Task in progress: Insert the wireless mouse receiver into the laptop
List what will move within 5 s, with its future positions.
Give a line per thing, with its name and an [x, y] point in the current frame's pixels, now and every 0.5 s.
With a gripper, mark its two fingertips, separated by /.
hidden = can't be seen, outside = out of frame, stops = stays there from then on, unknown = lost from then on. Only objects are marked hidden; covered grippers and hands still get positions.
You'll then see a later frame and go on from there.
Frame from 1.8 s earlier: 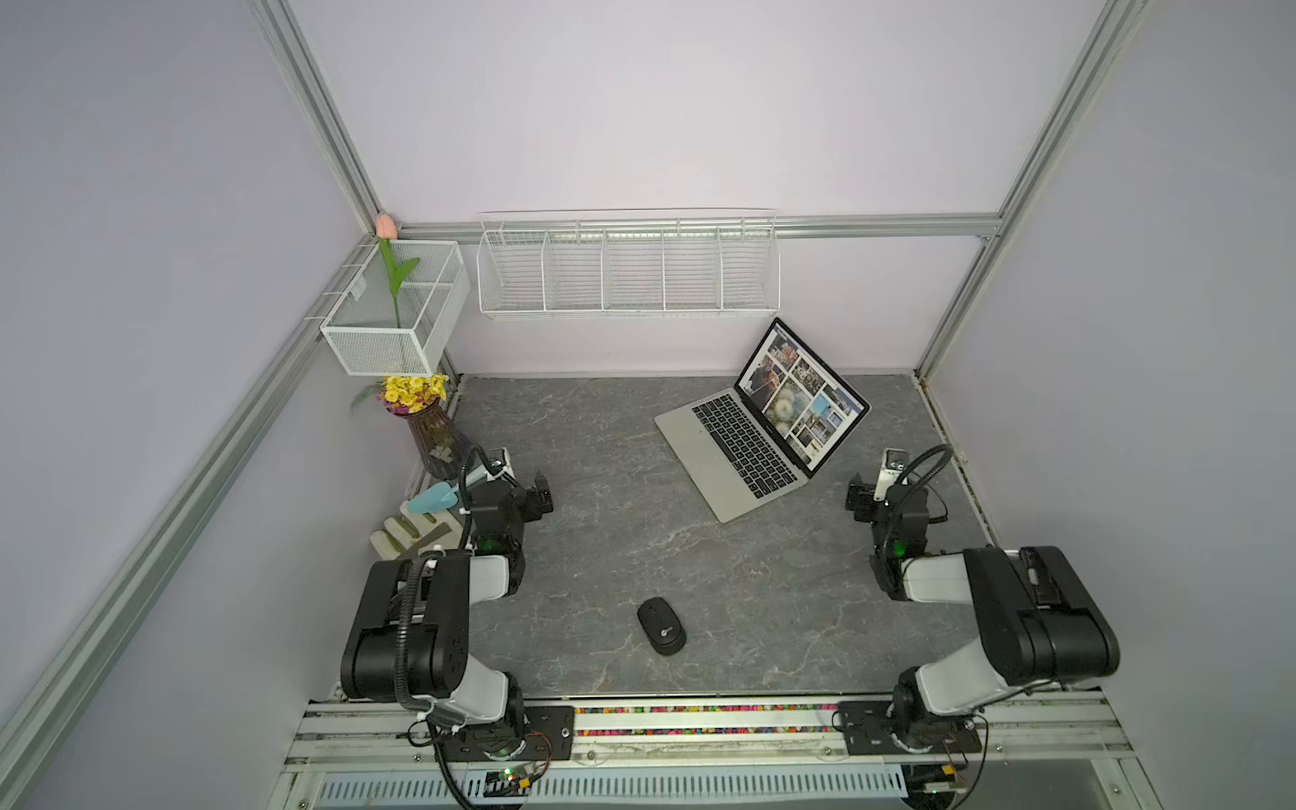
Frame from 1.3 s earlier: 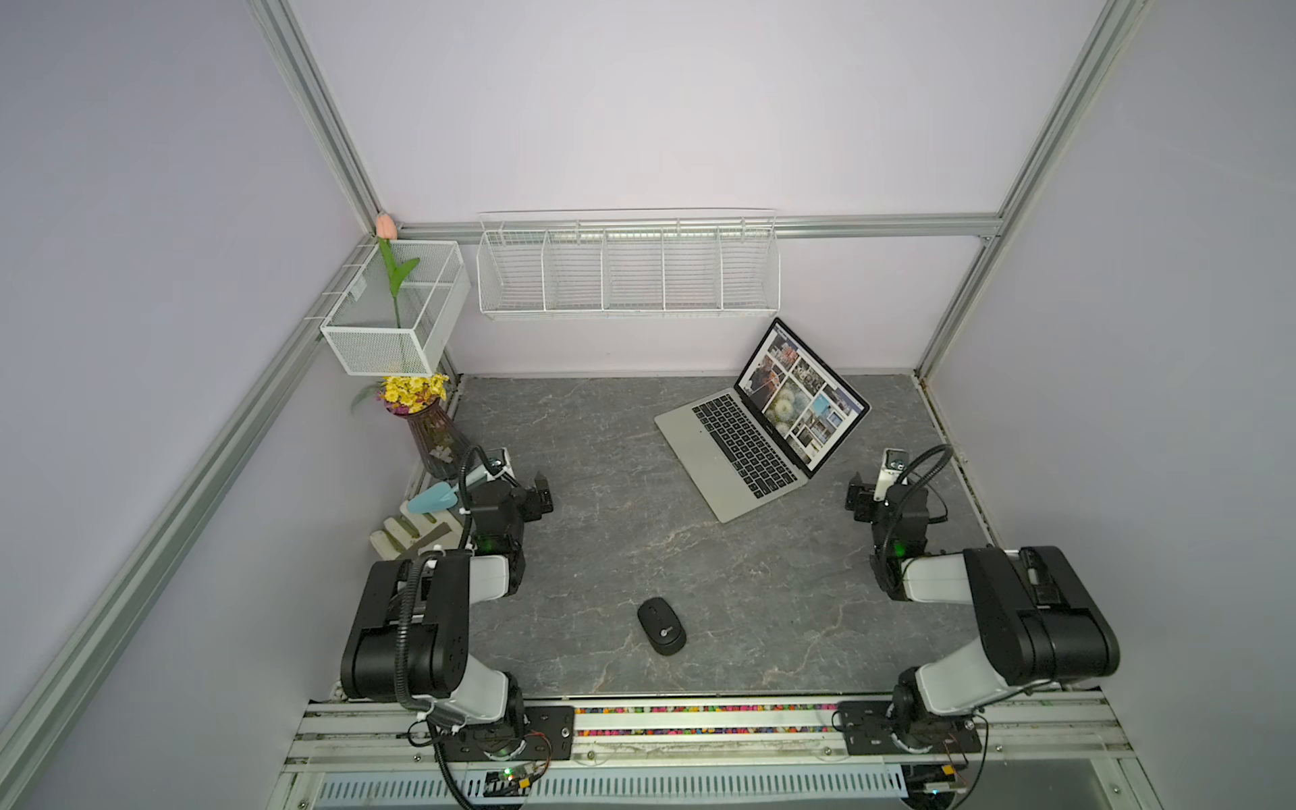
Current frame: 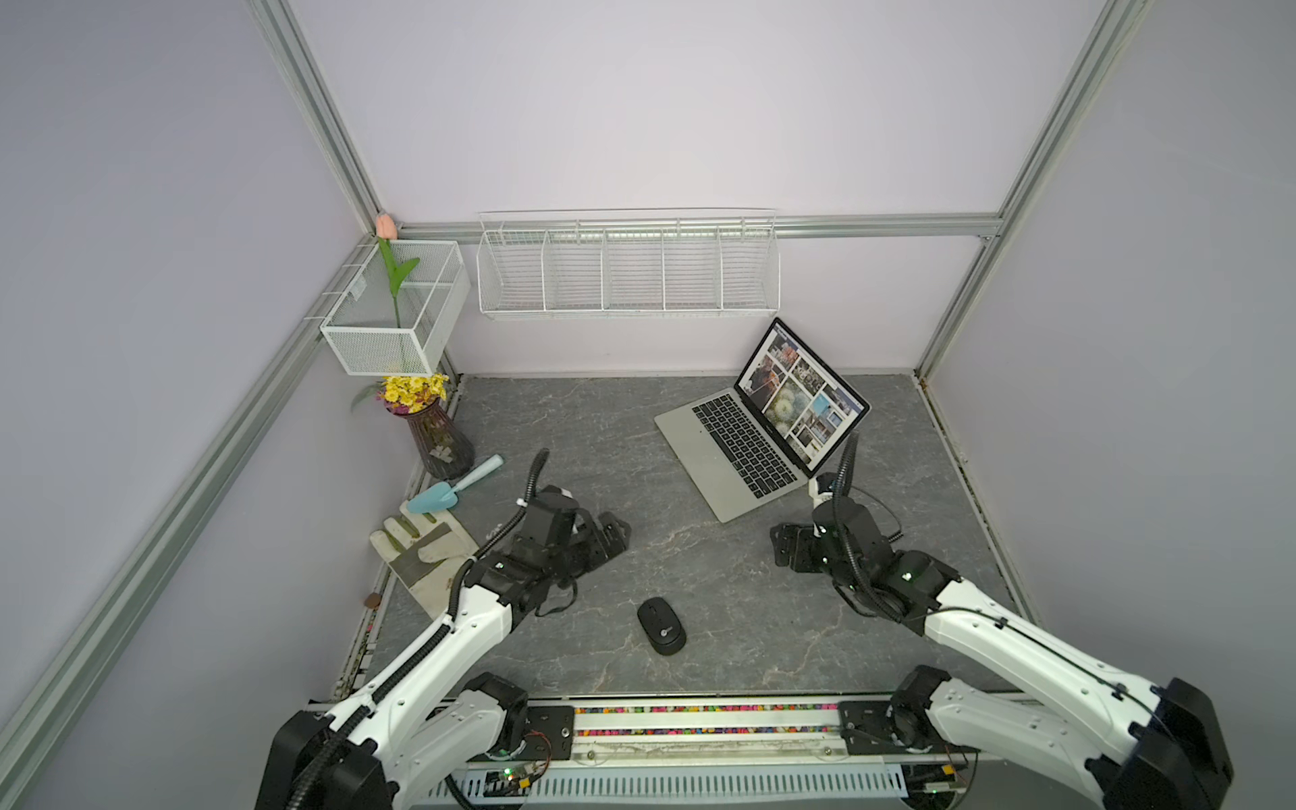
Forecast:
black wireless mouse: [660, 626] [682, 609] [701, 594] [707, 588] [709, 592] [711, 596] [718, 584] [742, 508] [768, 467] [770, 502] [760, 524]
robot's left gripper: [584, 555]/[625, 528] [639, 637]/[680, 615] [689, 607]/[729, 591] [625, 544]/[675, 530] [548, 554]/[599, 528] [551, 557]/[600, 531] [567, 543]/[616, 526] [589, 513]/[640, 517] [691, 392]/[724, 453] [750, 482]/[742, 521] [756, 507]/[750, 530]
robot's right gripper: [774, 529]/[817, 531] [786, 532]/[831, 534] [774, 543]/[817, 534] [709, 592]/[742, 562] [693, 614]/[731, 581] [702, 608]/[724, 589] [697, 595]/[725, 574] [712, 575]/[734, 556] [783, 452]/[800, 423] [788, 534]/[787, 498] [777, 547]/[772, 511]

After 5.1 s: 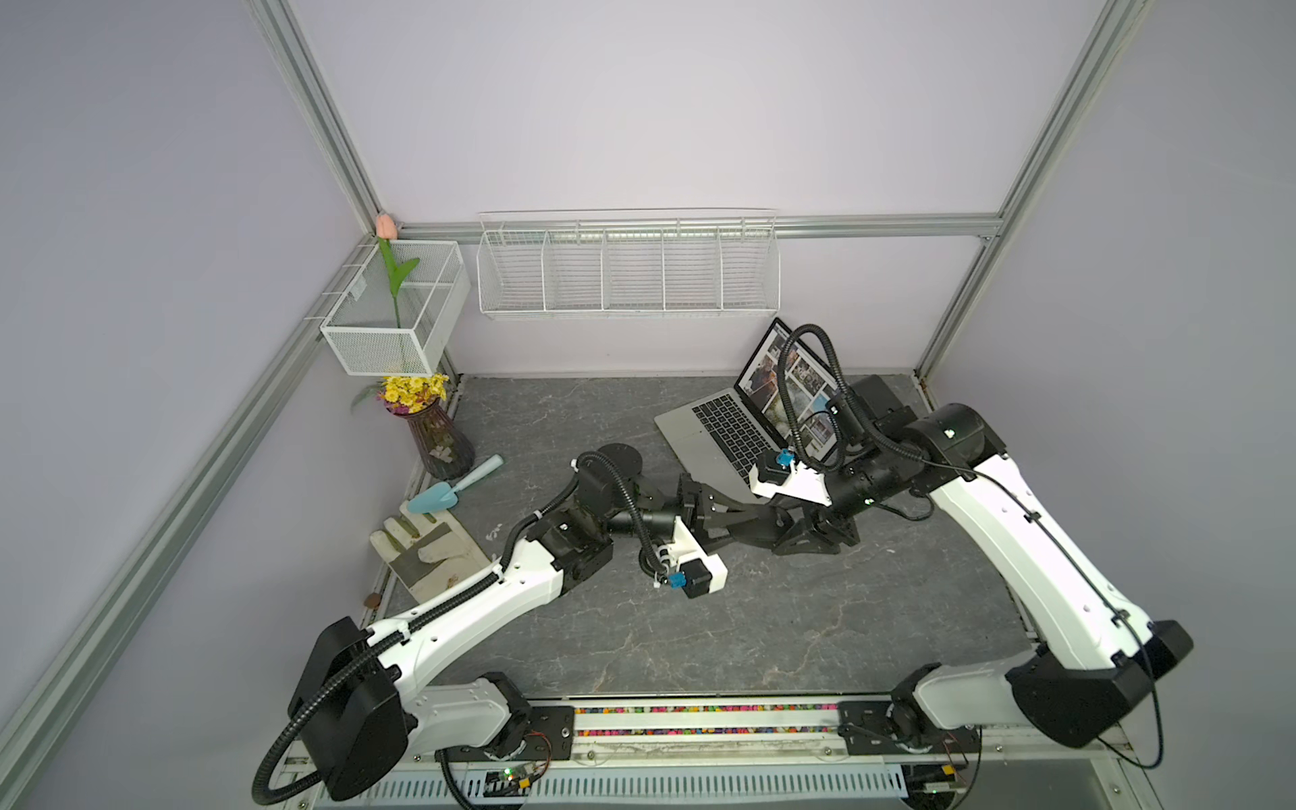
black wireless mouse: [757, 526] [780, 482] [749, 435] [735, 430] [731, 438] [729, 440] [720, 441] [705, 440] [691, 440] [662, 448] [635, 452]
black mouse battery cover: hidden hidden [759, 415] [757, 426] [753, 434] [753, 436] [745, 481] [732, 546] [719, 612] [715, 634] [715, 634]
robot's left gripper: [755, 514]/[751, 529] [765, 470]/[764, 486] [735, 404]/[742, 412] [717, 436]/[723, 441] [717, 444]/[723, 448] [719, 446]/[724, 450] [717, 449]/[722, 454] [699, 439]/[704, 443] [692, 438]/[698, 441] [650, 451]/[660, 452] [626, 457]/[637, 456]
robot's right gripper: [776, 549]/[771, 514] [799, 503]/[818, 450] [832, 445]/[878, 413] [744, 468]/[776, 430] [741, 454]/[761, 428] [739, 455]/[755, 434] [747, 459]/[757, 444] [766, 461]/[770, 452] [760, 472]/[790, 442] [746, 531]/[783, 516] [706, 630]/[727, 608]

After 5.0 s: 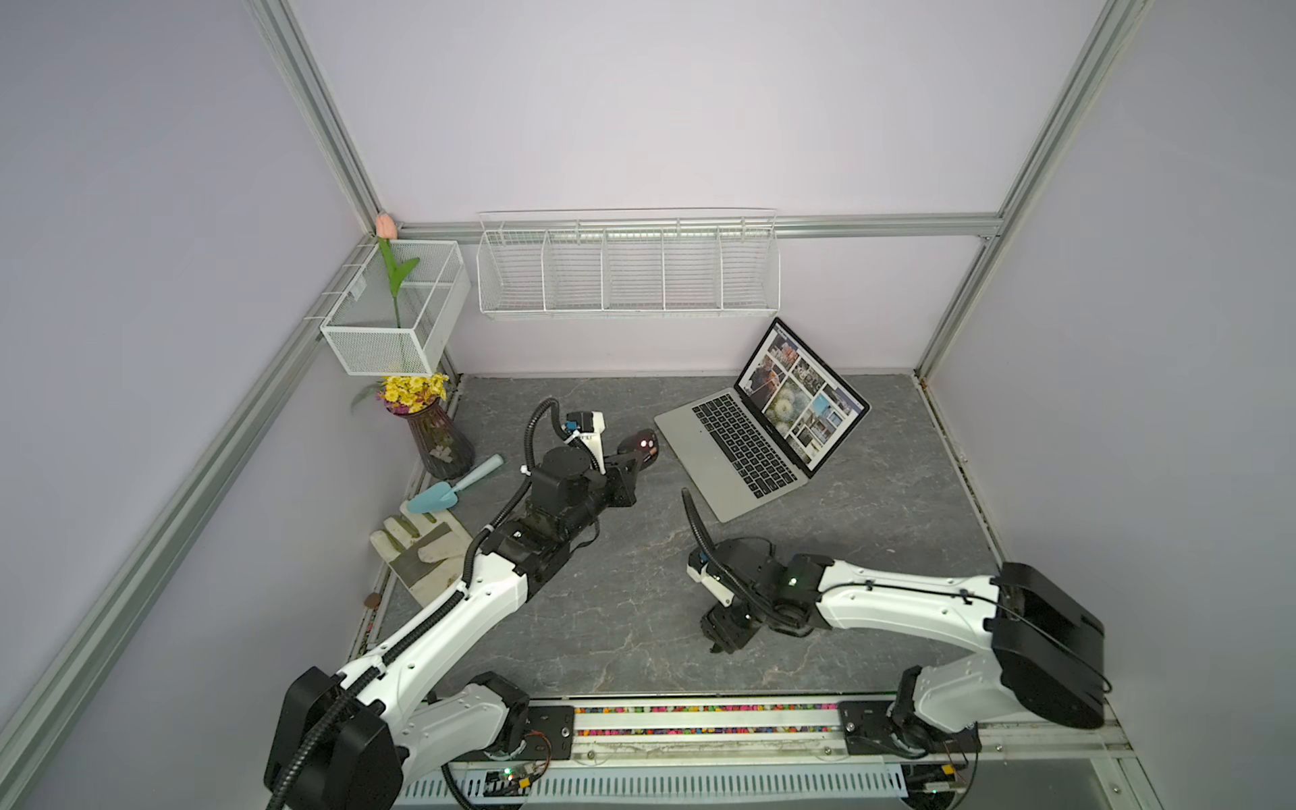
black wireless mouse: [636, 452] [630, 456] [630, 458] [630, 460] [636, 458] [644, 461] [646, 462] [648, 462] [653, 463] [660, 461] [689, 427]
black mouse battery cover: [715, 634] [715, 634] [721, 630] [810, 581] [838, 577] [829, 577] [830, 578] [821, 578] [792, 574] [765, 571] [765, 571]
robot's left gripper: [626, 456]/[637, 455] [620, 461]/[630, 460] [621, 462]/[631, 462] [621, 464]/[631, 463] [626, 462]/[636, 461] [636, 466]/[646, 465] [637, 466]/[646, 465] [636, 465]/[646, 465] [637, 465]/[647, 465] [651, 468]/[660, 468] [686, 439]/[694, 442]
robot's right gripper: [706, 631]/[729, 608] [720, 633]/[728, 624] [730, 616]/[731, 615] [822, 579]/[823, 580] [839, 561]/[860, 594] [812, 571]/[853, 595] [811, 562]/[856, 574] [810, 574]/[854, 583] [785, 575]/[829, 585] [739, 539]/[780, 550] [721, 453]/[759, 447]

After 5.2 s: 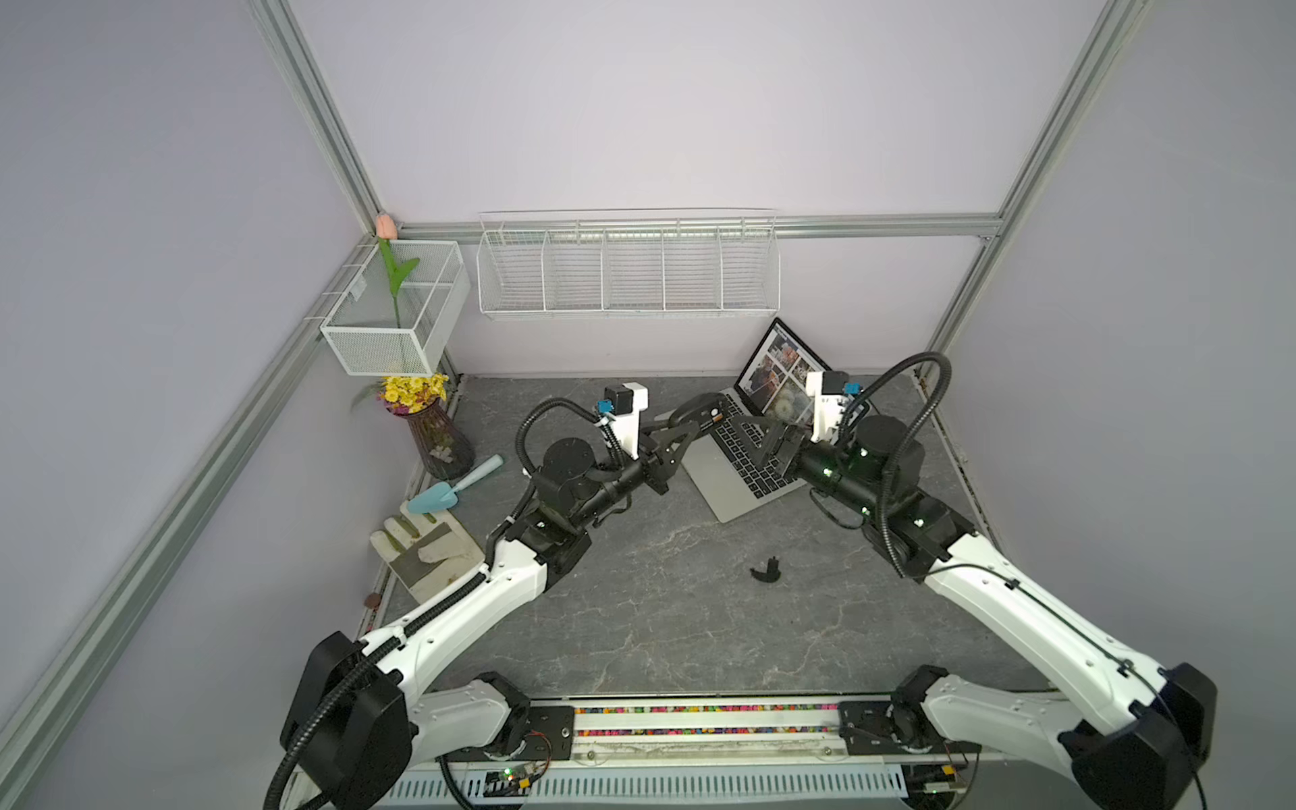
black wireless mouse: [699, 415] [703, 393] [707, 397] [707, 399] [710, 418] [709, 423] [705, 425] [712, 413] [721, 402] stops
robot's left gripper: [684, 420]/[693, 425] [687, 398]/[698, 406] [695, 402]/[705, 411] [695, 406]/[705, 414] [689, 407]/[725, 441] [701, 424]/[725, 447] [706, 435]/[719, 447] [706, 428]/[719, 438] [708, 405]/[725, 411] stops
robot's right gripper: [736, 419]/[763, 423] [725, 372]/[731, 390] [716, 368]/[722, 387] [704, 372]/[710, 385] [697, 411]/[720, 399] [683, 426]/[708, 403] [680, 427]/[706, 405] [737, 412]/[769, 397] [754, 401]/[763, 413] [740, 389]/[739, 402] [735, 388]/[733, 396]

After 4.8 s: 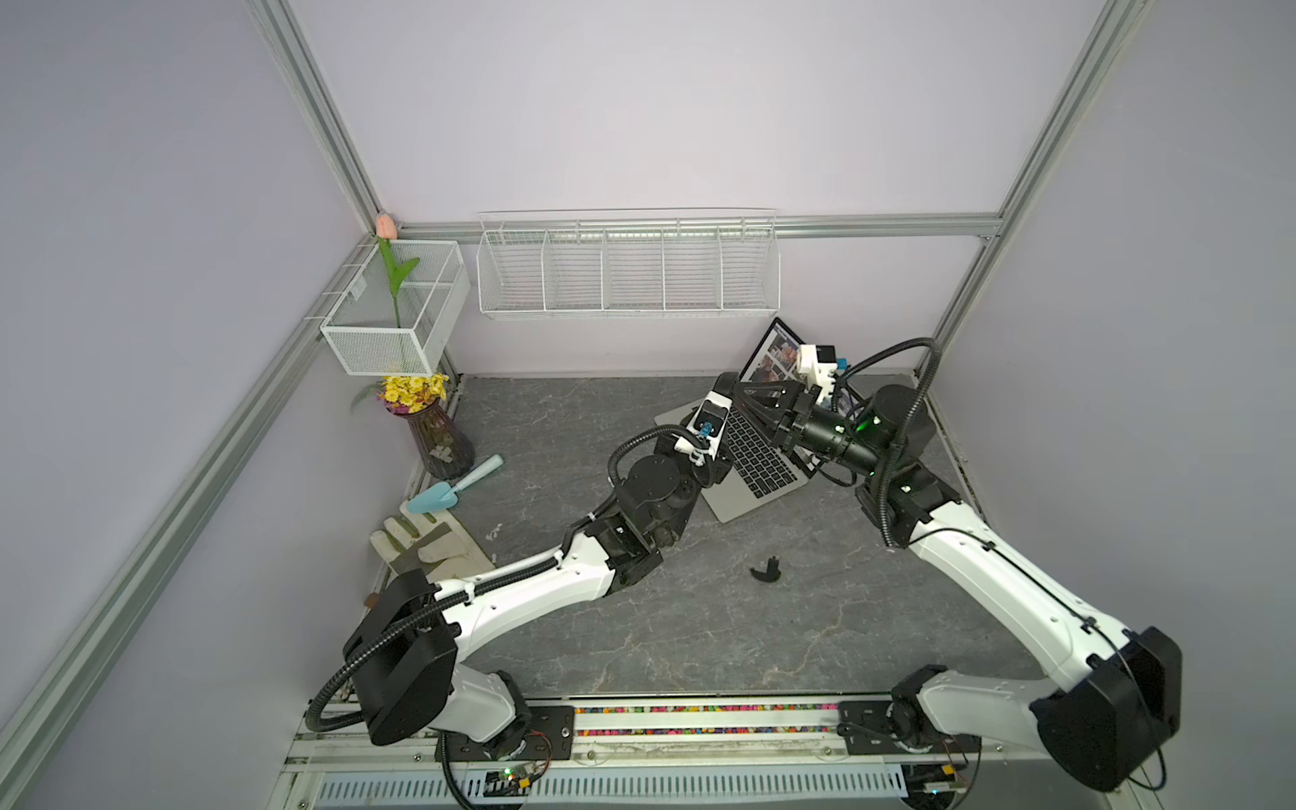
robot's right gripper: [737, 387]/[735, 397] [730, 391]/[730, 397] [745, 401]/[746, 406] [754, 399]/[758, 411] [757, 399]/[766, 425] [745, 392]/[753, 415] [741, 391]/[749, 414] [738, 392]/[746, 417] [735, 394]/[748, 424] [749, 422]/[771, 451] [749, 391]/[757, 401]

